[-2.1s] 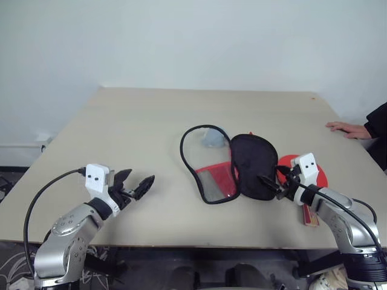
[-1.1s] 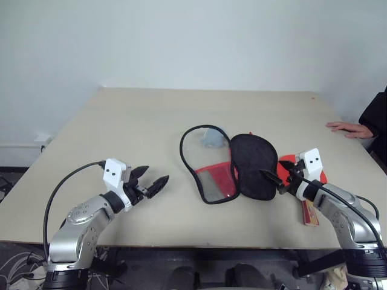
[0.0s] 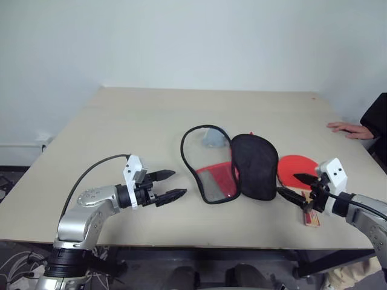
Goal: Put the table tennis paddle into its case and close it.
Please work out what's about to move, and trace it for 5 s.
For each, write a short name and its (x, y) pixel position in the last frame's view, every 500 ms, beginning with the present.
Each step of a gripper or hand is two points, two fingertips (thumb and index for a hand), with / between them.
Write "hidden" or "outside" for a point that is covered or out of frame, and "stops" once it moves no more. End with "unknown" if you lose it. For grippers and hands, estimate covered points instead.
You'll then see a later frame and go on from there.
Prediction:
red table tennis paddle: (304, 182) (304, 182) (304, 182) (304, 182) (304, 182) (299, 181) (296, 176) (300, 140) (256, 149) (247, 156) (251, 160)
red and black paddle case: (229, 165) (229, 165) (229, 165) (229, 165) (229, 165) (226, 164) (221, 165) stops
right gripper: (276, 189)/(293, 175) (294, 192)/(315, 179) (299, 204)/(322, 196) (288, 201)/(310, 196) (295, 202)/(315, 198) (290, 201)/(310, 197) (299, 196)/(310, 193) (301, 161)/(313, 158) (258, 167)/(269, 163) (247, 173)/(259, 169) (250, 175)/(262, 173)

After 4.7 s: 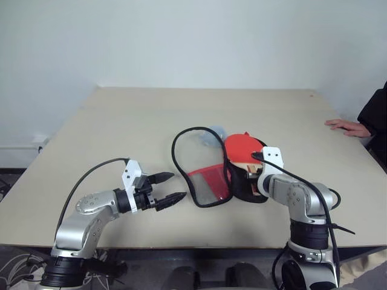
left gripper: (175, 174)/(187, 193) (175, 174)/(187, 193) (175, 173)/(187, 192) (175, 173)/(187, 191) (173, 171)/(185, 190) (167, 168)/(179, 185) (162, 167)/(170, 177) (157, 166)/(161, 170) (173, 163)/(176, 165) (173, 157)/(175, 159) (174, 155)/(176, 157)
right gripper: (246, 175)/(259, 172) (252, 175)/(265, 173) (244, 173)/(257, 170) (238, 169)/(254, 165) (244, 160)/(263, 152) (258, 150)/(275, 134) (261, 156)/(276, 138) (264, 162)/(276, 143) (263, 162)/(276, 144) (262, 163)/(275, 145) (260, 164)/(273, 146)

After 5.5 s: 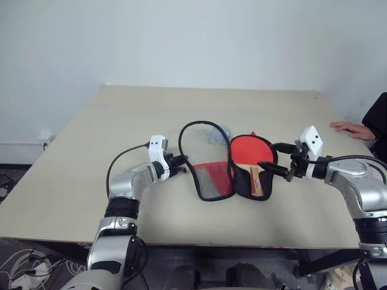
red and black paddle case: (228, 163) (233, 160) (247, 158) (256, 163) stops
left gripper: (186, 156)/(188, 158) (203, 158)/(205, 160) (233, 158)/(235, 160) (233, 155)/(236, 158) (218, 161)/(220, 163) (223, 162)/(217, 170) (232, 168)/(224, 177) (237, 171)/(230, 180) (242, 174)/(234, 183) (246, 176)/(238, 185) (245, 178)/(238, 186)
right gripper: (257, 163)/(270, 146) (262, 160)/(276, 143) (278, 166)/(290, 147) (287, 175)/(297, 154) (290, 177)/(300, 156) (287, 179)/(297, 158) (284, 180)/(293, 159) (282, 180)/(292, 159) (280, 180)/(291, 159) stops

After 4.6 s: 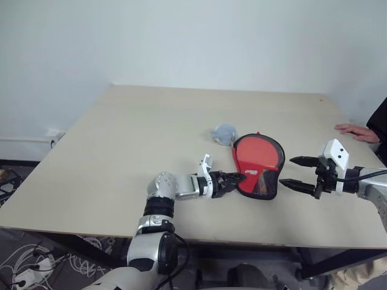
red table tennis paddle: (257, 161) (257, 161) (260, 161) (258, 161) (259, 161) (260, 161) (258, 161) (253, 161) (243, 169) stops
red and black paddle case: (258, 164) (258, 164) (260, 165) (258, 164) (259, 164) (260, 165) (258, 164) (253, 165) (244, 174) stops
left gripper: (246, 176)/(238, 185) (245, 178)/(238, 187) (250, 178)/(242, 186) (247, 172)/(240, 183) (249, 172)/(241, 183) (247, 176)/(243, 182) (244, 178)/(242, 181) (237, 179)/(235, 183) (223, 189)/(221, 193) (209, 204)/(208, 206) (209, 200)/(208, 203)
right gripper: (279, 180)/(289, 159) (278, 181)/(289, 160) (278, 181)/(288, 160) (277, 181)/(288, 160) (278, 179)/(289, 160) (277, 178)/(289, 160) (276, 177)/(289, 160) (276, 175)/(288, 157) (273, 172)/(285, 153) (270, 172)/(281, 153) (268, 172)/(279, 153)
human hand: (353, 137)/(340, 132) (352, 137)/(339, 132) (356, 139)/(342, 134) (353, 138)/(339, 132) (354, 139)/(340, 133) (355, 139)/(341, 134) (352, 138)/(338, 133) (347, 134)/(334, 130) (345, 133)/(332, 128) (349, 135)/(335, 130) (352, 136)/(339, 130)

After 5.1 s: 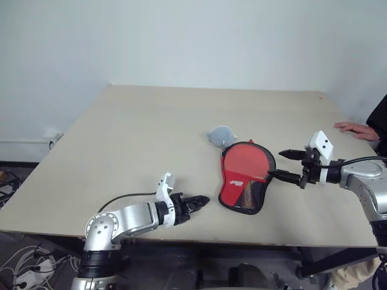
red table tennis paddle: (246, 171) (247, 170) (247, 170) (248, 169) (248, 169) (248, 169) (248, 169) (240, 178) (228, 190) (226, 202) (224, 209)
red and black paddle case: (246, 176) (247, 175) (247, 174) (249, 173) (249, 173) (249, 173) (249, 174) (239, 184) (227, 196) (225, 210) (223, 218)
blue and white plush keychain: (222, 137) (222, 136) (222, 136) (224, 135) (224, 135) (224, 135) (223, 135) (218, 143) (199, 152) (199, 159) (198, 164)
left gripper: (210, 199)/(209, 201) (218, 189)/(210, 200) (226, 184)/(219, 197) (232, 181)/(224, 194) (237, 178)/(227, 191) (233, 184)/(230, 188) (232, 186)/(229, 190) (222, 198)/(220, 202) (207, 213)/(204, 218) (202, 229)/(200, 234) (198, 238)/(196, 243)
right gripper: (267, 172)/(278, 153) (267, 172)/(278, 153) (267, 173)/(278, 154) (267, 175)/(278, 156) (267, 175)/(278, 156) (267, 175)/(278, 157) (265, 174)/(276, 155) (264, 174)/(275, 155) (263, 173)/(274, 155) (261, 171)/(270, 152) (259, 172)/(268, 153)

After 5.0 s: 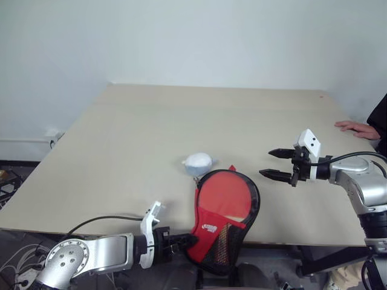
left gripper: (198, 238)/(196, 243) (193, 240)/(190, 244) (167, 233)/(161, 238) (207, 173)/(222, 187) (217, 183)/(232, 201) (216, 182)/(231, 201) stops
right gripper: (259, 172)/(268, 153) (258, 172)/(267, 153) (258, 173)/(267, 154) (253, 161)/(264, 143) (251, 157)/(261, 140) (237, 155)/(246, 138) (209, 158)/(217, 142) (198, 162)/(206, 146) (192, 164)/(200, 149) (190, 163)/(196, 152) (191, 160)/(196, 153)
human hand: (354, 135)/(340, 129) (353, 134)/(339, 129) (352, 133)/(339, 128) (348, 132)/(335, 127) (348, 132)/(334, 127) (348, 132)/(335, 128) (349, 133)/(336, 128) (348, 132)/(334, 128) (346, 132)/(333, 127) stops

